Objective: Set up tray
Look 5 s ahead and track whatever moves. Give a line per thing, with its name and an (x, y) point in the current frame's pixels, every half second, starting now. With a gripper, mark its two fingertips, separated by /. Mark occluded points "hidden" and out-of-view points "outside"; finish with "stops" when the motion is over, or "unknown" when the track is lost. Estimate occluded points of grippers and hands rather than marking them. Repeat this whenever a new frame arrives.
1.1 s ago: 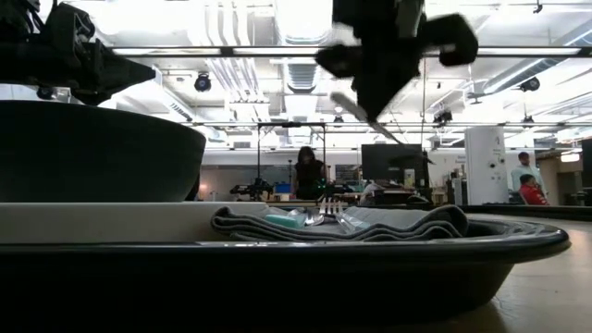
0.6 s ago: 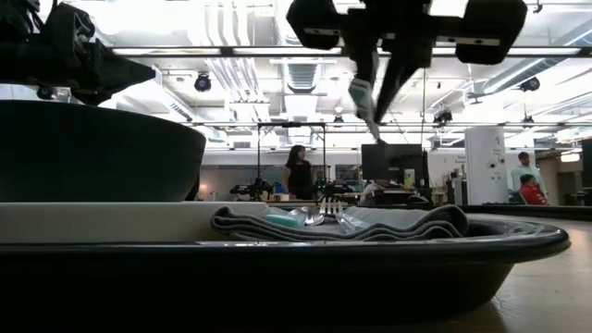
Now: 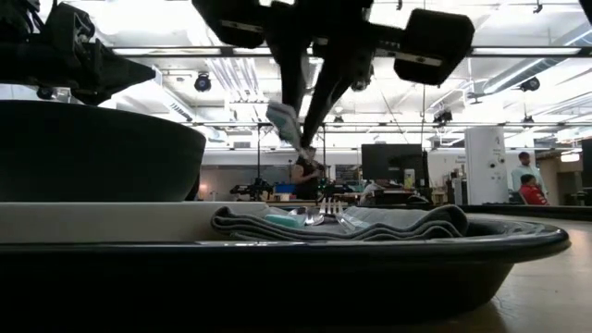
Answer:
table knife with teal and white handle: (295, 138) (325, 181) (318, 201) (317, 215) (316, 220) stops
robot's left gripper: (151, 75)/(151, 75) (151, 75)/(151, 75) (151, 75)/(151, 75) (151, 75)/(151, 75) (151, 75)/(151, 75) (151, 75)/(151, 75) (151, 79)/(151, 79) (150, 83)/(150, 83) (148, 89)/(148, 89) (148, 88)/(148, 88) (150, 93)/(150, 93)
robot's right gripper: (295, 144)/(293, 144) (319, 188)/(317, 188) (324, 205)/(307, 202) (254, 99)/(242, 101) outside outside (443, 40)/(443, 40) (459, 71)/(459, 71) (455, 95)/(455, 95) stops

